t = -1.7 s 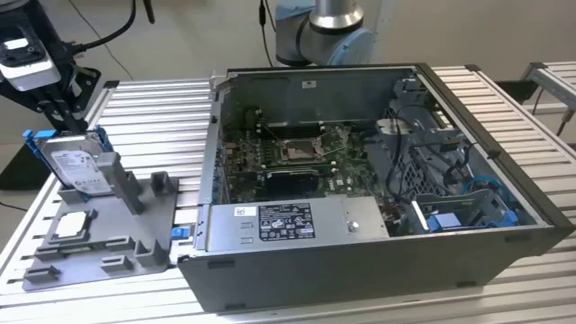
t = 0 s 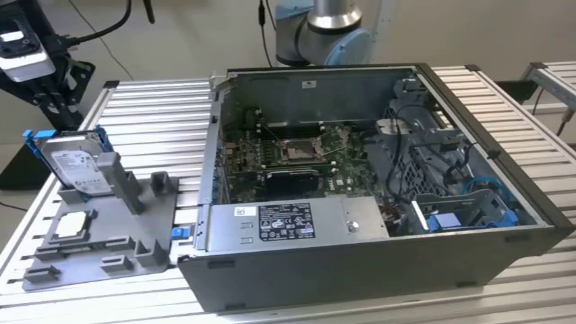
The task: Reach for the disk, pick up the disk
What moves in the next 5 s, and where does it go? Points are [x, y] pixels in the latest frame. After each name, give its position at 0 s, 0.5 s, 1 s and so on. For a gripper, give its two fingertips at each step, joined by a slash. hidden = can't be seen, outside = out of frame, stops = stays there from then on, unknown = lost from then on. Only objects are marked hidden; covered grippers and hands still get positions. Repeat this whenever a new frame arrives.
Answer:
gripper: [75, 127]/[75, 127] [66, 126]/[66, 126] [56, 126]/[56, 126] [47, 126]/[47, 126] [41, 126]/[41, 126] [39, 127]/[39, 127] [38, 128]/[38, 128] stops

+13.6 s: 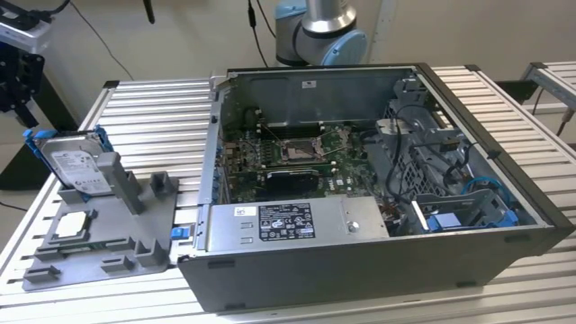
gripper: [28, 130]/[28, 130] [28, 130]/[28, 130] [28, 130]/[28, 130] [29, 131]/[29, 131] [30, 132]/[30, 132] [32, 133]/[32, 133] [36, 133]/[36, 133] [37, 133]/[37, 133] [49, 109]/[13, 146] stops

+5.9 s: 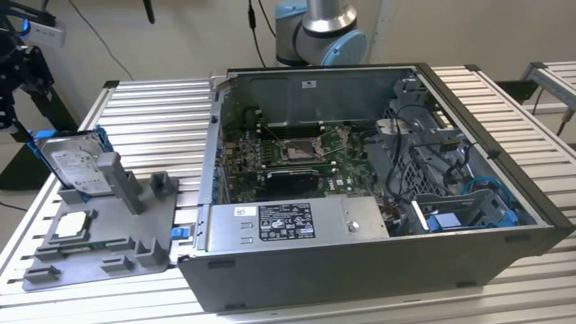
gripper: [50, 112]/[15, 148] [53, 116]/[19, 152] [53, 118]/[24, 155] [54, 121]/[28, 157] [57, 124]/[32, 160] [60, 127]/[36, 163] [62, 131]/[39, 167] [65, 135]/[43, 171] [67, 138]/[46, 174] [70, 141]/[50, 177] [72, 143]/[53, 179]

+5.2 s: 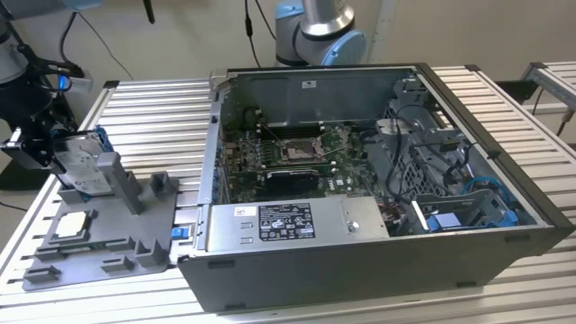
gripper: [72, 143]/[53, 179] [73, 143]/[54, 180] [73, 143]/[55, 180] [73, 143]/[55, 180] [73, 143]/[55, 180] [72, 151]/[60, 175] [68, 165]/[68, 165] stops

